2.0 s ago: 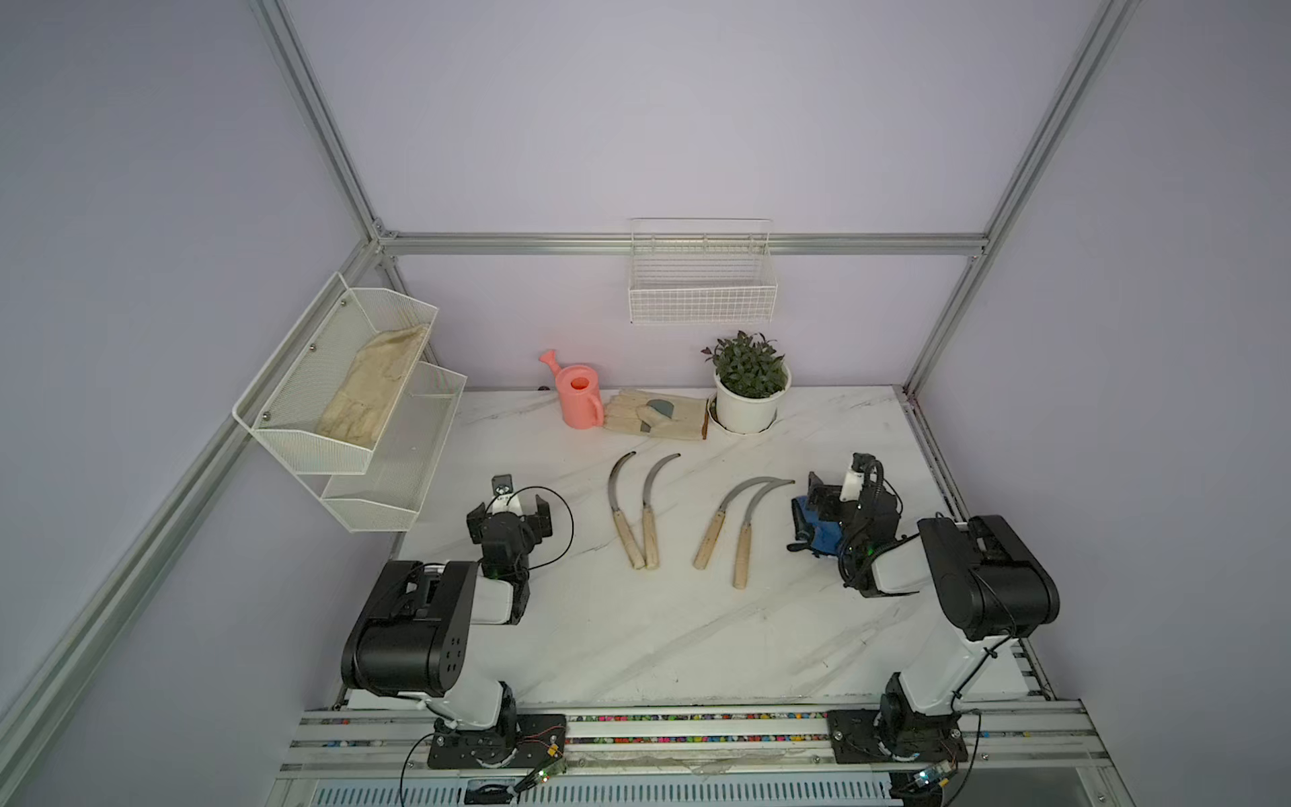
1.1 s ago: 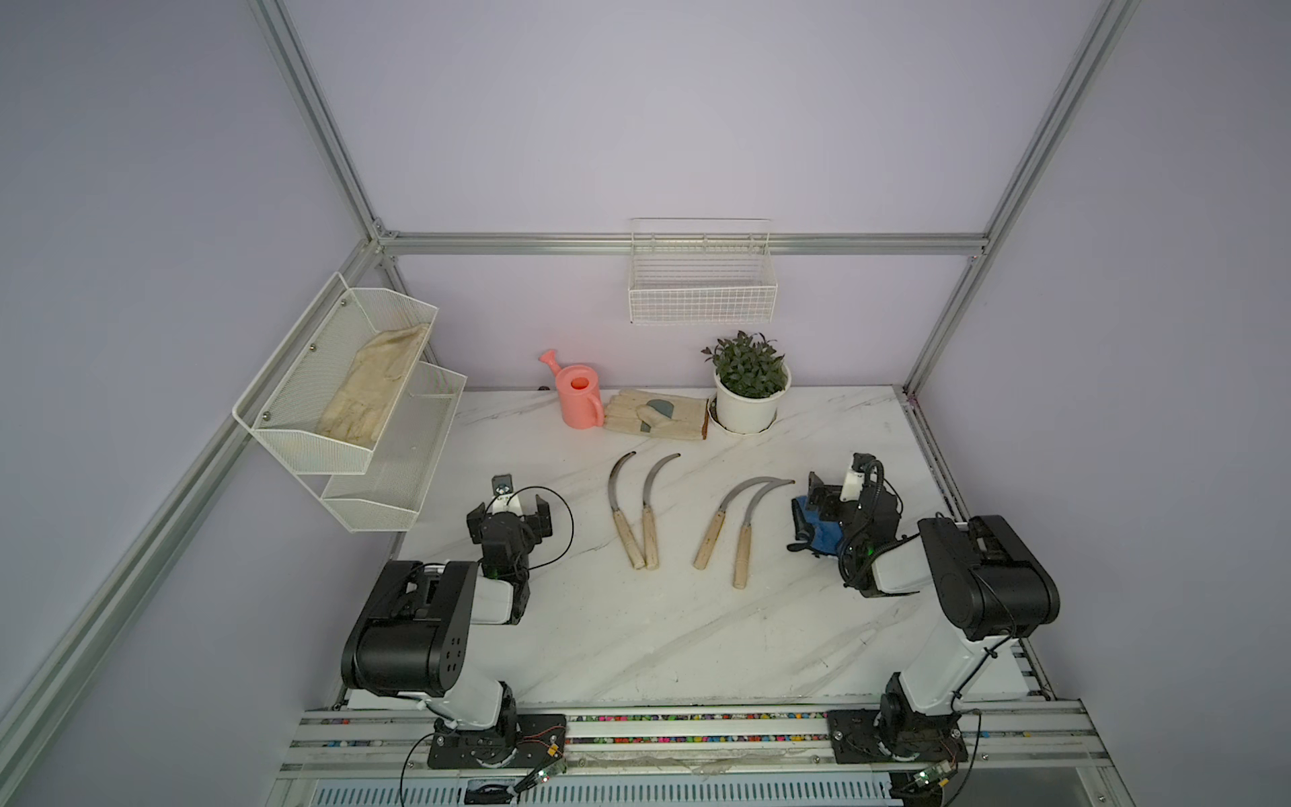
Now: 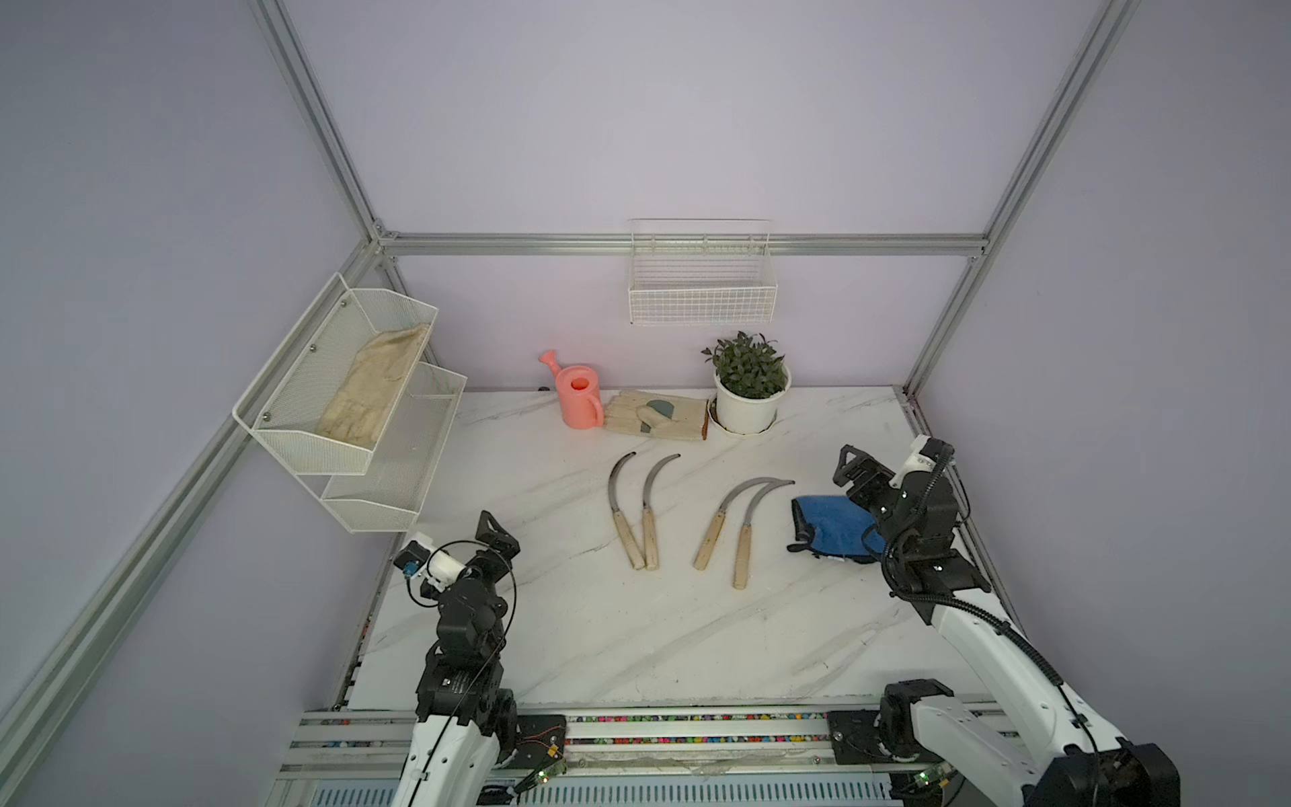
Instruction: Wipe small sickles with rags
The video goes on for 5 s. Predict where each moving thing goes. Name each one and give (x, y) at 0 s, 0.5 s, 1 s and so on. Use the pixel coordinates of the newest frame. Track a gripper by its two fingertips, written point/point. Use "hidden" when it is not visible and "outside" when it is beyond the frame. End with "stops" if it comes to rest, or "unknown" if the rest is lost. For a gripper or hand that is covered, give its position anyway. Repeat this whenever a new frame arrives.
blue rag: (835, 527) (835, 527) (835, 527) (835, 525) (834, 520) (841, 503) (850, 506) (861, 512) stops
robot's left gripper: (445, 548)/(486, 513) (464, 573)/(507, 538) (466, 565)/(509, 530) (468, 565)/(511, 531) (469, 561)/(511, 527) (453, 560)/(493, 519) (499, 513)/(544, 492) (678, 521)/(719, 530) (724, 549)/(758, 562) (719, 568)/(748, 580) (727, 571)/(746, 578)
robot's right gripper: (846, 447)/(885, 473) (811, 466)/(854, 490) (817, 492)/(862, 514) (812, 506)/(855, 526) (835, 514)/(841, 517) (837, 491)/(843, 495) (854, 501)/(859, 504) stops

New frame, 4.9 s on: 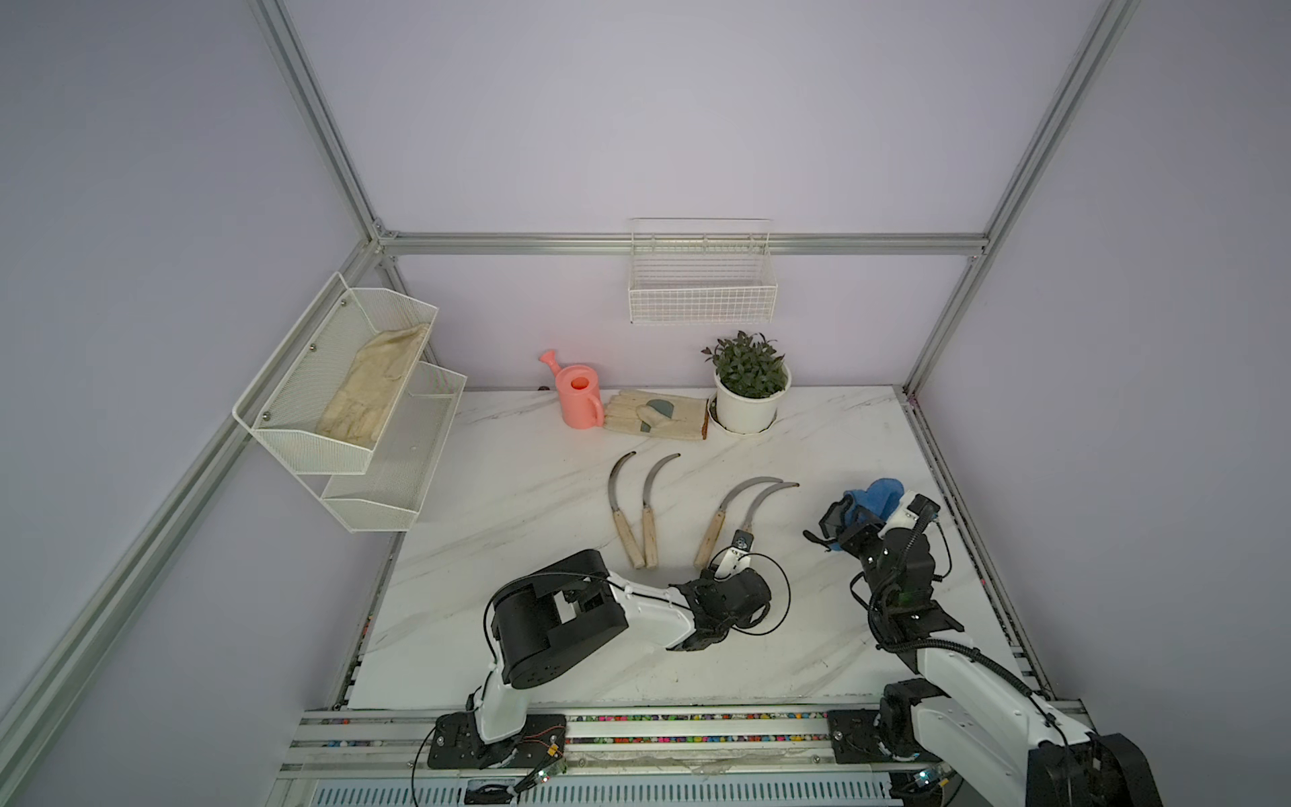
blue rag: (859, 512) (859, 512) (836, 504) (804, 515) (789, 524) (793, 530) (746, 538) (737, 535) (756, 533) (739, 537) (758, 542)
small sickle with wooden handle: (750, 531) (750, 531) (769, 531) (783, 543) (780, 550) (784, 558) (777, 553) stops
robot's left gripper: (727, 570)/(748, 579) (728, 571)/(739, 575) (735, 562)/(744, 568) (756, 558)/(764, 567) (744, 560)/(752, 570) (748, 560)/(755, 570) (740, 558)/(747, 567) (726, 565)/(732, 574) stops
robot's right gripper: (860, 507)/(866, 511) (861, 507)/(867, 511) (856, 493)/(861, 496) (792, 506)/(797, 508) (788, 515)/(794, 517) (790, 521)/(795, 523) (739, 535)/(745, 535) (732, 532)/(738, 533) (760, 524)/(766, 526) (727, 539)/(733, 539) (762, 535)/(768, 536)

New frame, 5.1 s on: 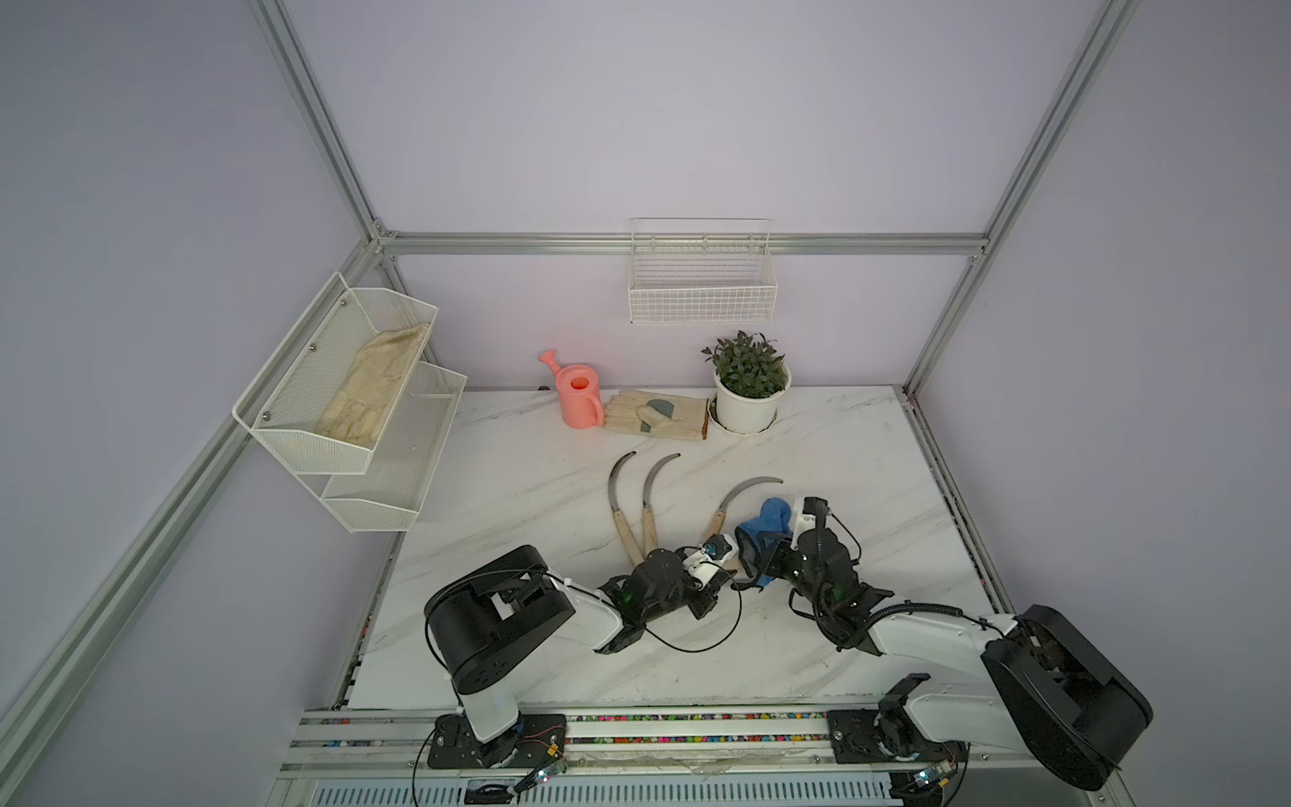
blue rag: (765, 543) (742, 546) (752, 541) (748, 539) (819, 542) (816, 545) (777, 536) (784, 532) (831, 523) stops
robot's right gripper: (760, 535)/(765, 537) (734, 543)/(740, 544) (751, 534)/(756, 535) (743, 536)/(749, 536) (831, 530)/(835, 533) (815, 546)/(819, 549) (760, 531)/(764, 533) (786, 519)/(790, 521) (842, 515)/(846, 520) (810, 505)/(813, 507) (833, 514)/(838, 518)

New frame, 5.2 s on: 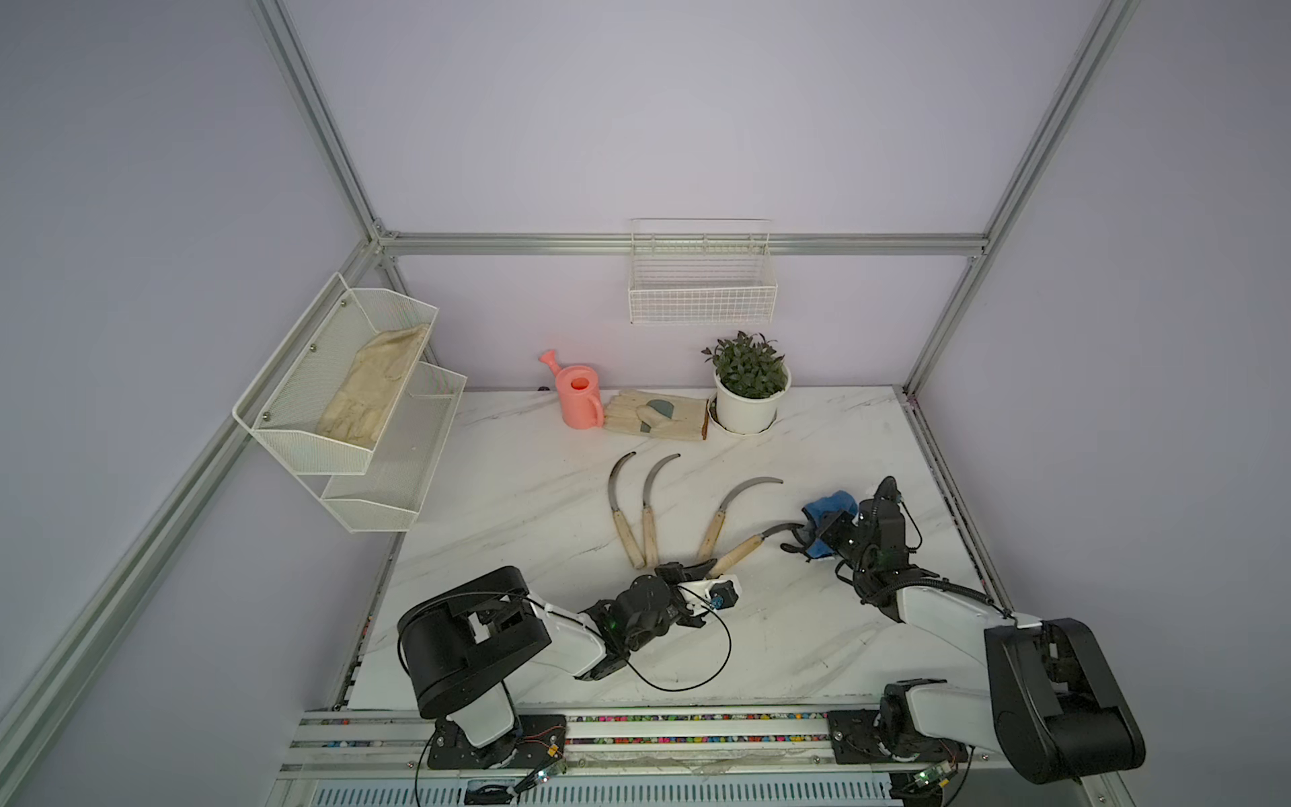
blue rag: (827, 525) (781, 516) (797, 521) (811, 529) (770, 518) (792, 522) (787, 523) (767, 515) (785, 521) (773, 541) (763, 532)
small sickle with wooden handle: (761, 541) (761, 543) (761, 543) (761, 543) (759, 543) (761, 544) (759, 545) (750, 532) (746, 502) (776, 504) (804, 506)
robot's left gripper: (717, 563)/(721, 573) (719, 565)/(723, 576) (719, 565)/(724, 576) (720, 565)/(724, 576) (718, 564)/(722, 575) (718, 565)/(722, 576) (718, 565)/(723, 575) (715, 555)/(721, 565) (715, 522)/(723, 529) (727, 508)/(736, 514) (749, 522)/(756, 528)
robot's right gripper: (825, 514)/(829, 519) (780, 508)/(784, 510) (796, 510)/(800, 514) (810, 520)/(814, 524) (764, 512)/(768, 514) (801, 514)/(805, 517) (799, 516)/(803, 520) (756, 510)/(761, 513) (795, 508)/(800, 511) (768, 535)/(773, 537) (758, 519)/(763, 521)

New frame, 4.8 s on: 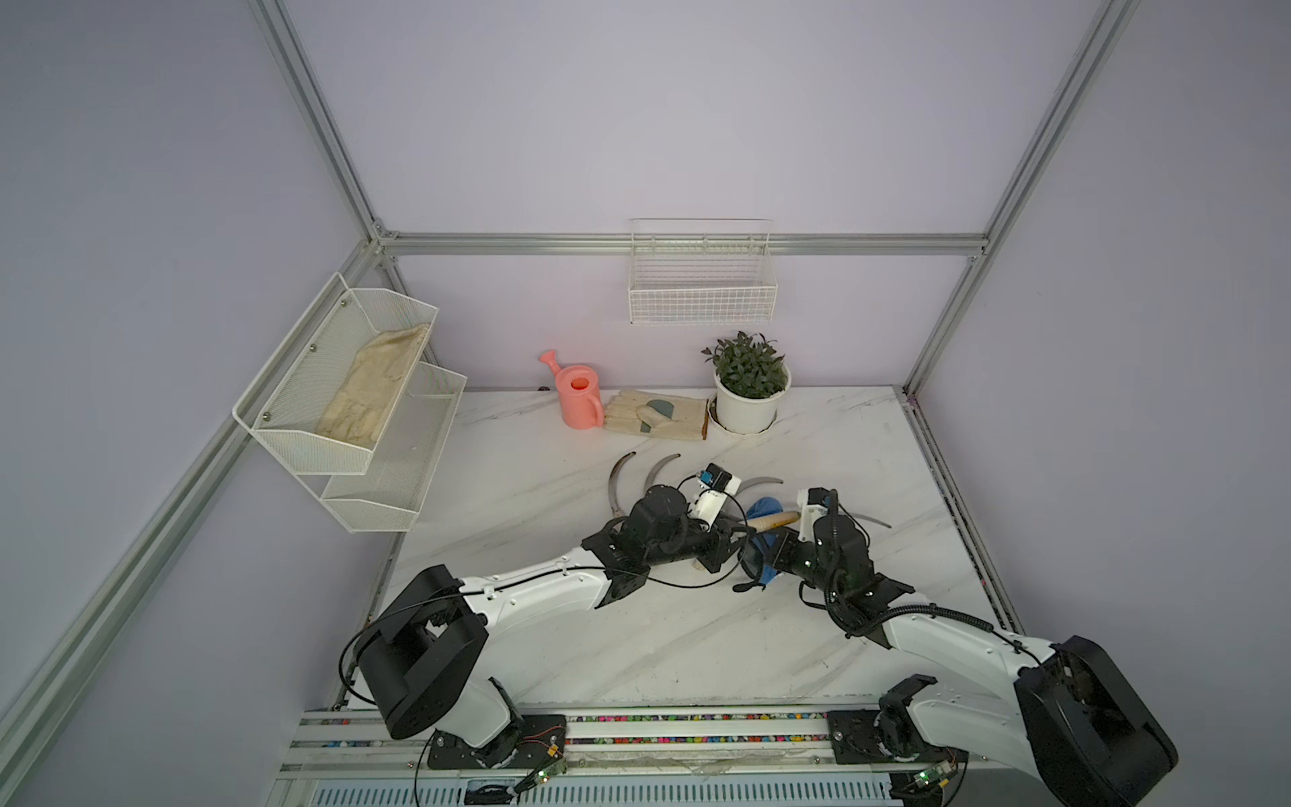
blue rag: (762, 541) (765, 518) (756, 514) (756, 512) (756, 492) (746, 480) (738, 474) (744, 494) (736, 511) (727, 516) (725, 516)
small sickle with wooden handle: (805, 521) (803, 484) (781, 474) (775, 462) (771, 442) (754, 438) (740, 452) (732, 419) (737, 398) stops
robot's left gripper: (746, 525)/(753, 531) (749, 524)/(757, 529) (740, 526)/(748, 530) (740, 514)/(748, 517) (742, 508)/(749, 510) (738, 517)/(746, 518) (736, 532)/(743, 533) (725, 503)/(730, 504) (738, 467)/(744, 468) stops
robot's right gripper: (760, 530)/(764, 532) (760, 510)/(765, 512) (751, 504)/(757, 505) (751, 499)/(756, 499) (747, 482)/(753, 482) (739, 477)/(745, 476) (733, 471)/(738, 469) (749, 477)/(755, 477) (725, 501)/(729, 499) stops

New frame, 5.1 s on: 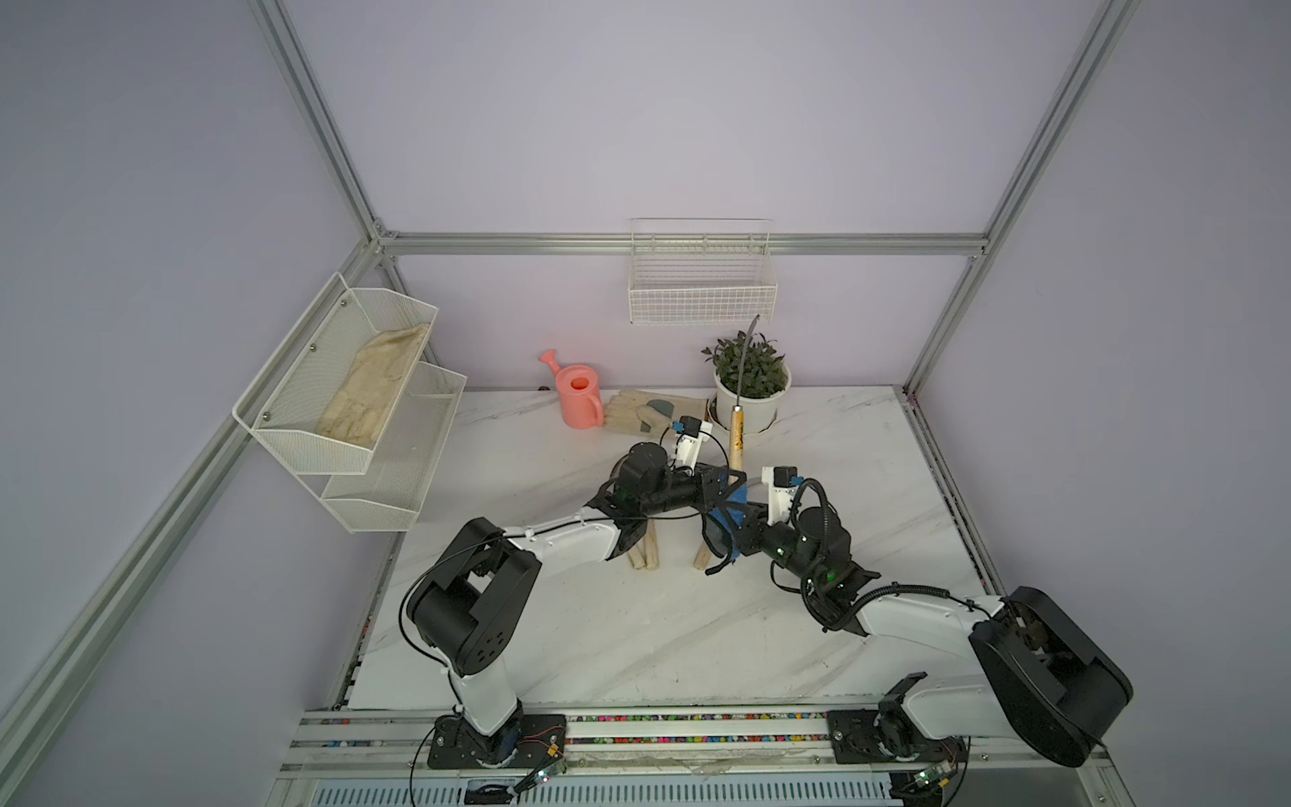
blue rag: (724, 516) (724, 516) (724, 515) (739, 508) (737, 497) (741, 480) (730, 515) (746, 476) (742, 508) (741, 496) (734, 518)
small sickle with wooden handle: (740, 401) (739, 403) (739, 405) (747, 425) (752, 440) (752, 445) (752, 448) (752, 447) (750, 442) (738, 444) (736, 446)
robot's left gripper: (739, 476)/(745, 478) (736, 478)/(742, 480) (735, 479)/(742, 481) (731, 504)/(739, 507) (726, 512)/(735, 516) (725, 513)/(733, 517) (723, 515)/(732, 520) (723, 516)/(732, 520) (722, 512)/(730, 516) (713, 512)/(722, 516) (713, 518)/(722, 522)
robot's right gripper: (723, 502)/(728, 501) (719, 502)/(724, 501) (721, 503)/(725, 502) (738, 497)/(743, 498) (730, 498)/(734, 498) (742, 466)/(746, 466) (724, 504)/(728, 505) (745, 470)/(748, 470) (734, 496)/(737, 497) (738, 472)/(741, 471) (728, 511)/(731, 511)

